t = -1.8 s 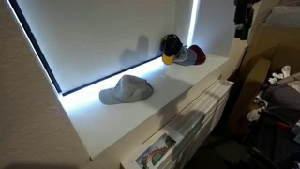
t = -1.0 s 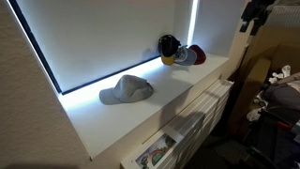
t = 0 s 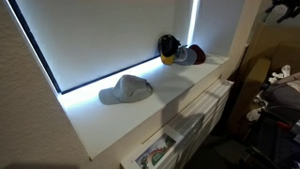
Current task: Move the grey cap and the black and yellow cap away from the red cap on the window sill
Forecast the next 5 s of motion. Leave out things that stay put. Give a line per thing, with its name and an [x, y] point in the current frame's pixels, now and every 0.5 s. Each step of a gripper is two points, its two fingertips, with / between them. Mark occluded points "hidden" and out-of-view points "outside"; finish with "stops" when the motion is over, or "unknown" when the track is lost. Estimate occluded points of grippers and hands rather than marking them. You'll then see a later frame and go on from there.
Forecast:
gripper: [278, 22]/[267, 14] [285, 27]/[270, 23] [267, 43]/[252, 44] [255, 51]/[241, 54] [242, 52]/[229, 52] [240, 51]/[227, 51] [220, 50]/[209, 55] [218, 51]/[207, 55] [213, 46]/[202, 49] [212, 45]/[201, 49] [206, 44]/[198, 51]

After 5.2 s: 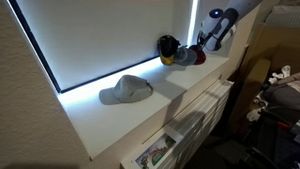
black and yellow cap: [168, 49] [168, 49] [168, 49] [167, 49] [160, 50] [152, 52] [142, 55] [133, 59] [138, 67] [144, 78] [144, 81]
blue-grey cap with logo: [184, 55] [184, 55] [184, 56] [184, 55] [174, 57] [163, 59] [156, 61] [150, 64] [162, 67] [171, 76] [175, 79]
plain light grey cap: [127, 90] [127, 90] [127, 90] [127, 90] [127, 90] [127, 90] [127, 90] [128, 90] [129, 95] [128, 100] [126, 102]
gripper: [204, 43]/[197, 50] [198, 46]/[192, 53] [197, 49]/[192, 56] [191, 49]/[185, 55] [184, 52]/[179, 57] [168, 58]/[165, 60] [161, 60]/[160, 60] [150, 61]/[150, 61] [162, 64]/[163, 64] [172, 72]/[172, 72] [174, 76]/[176, 76]

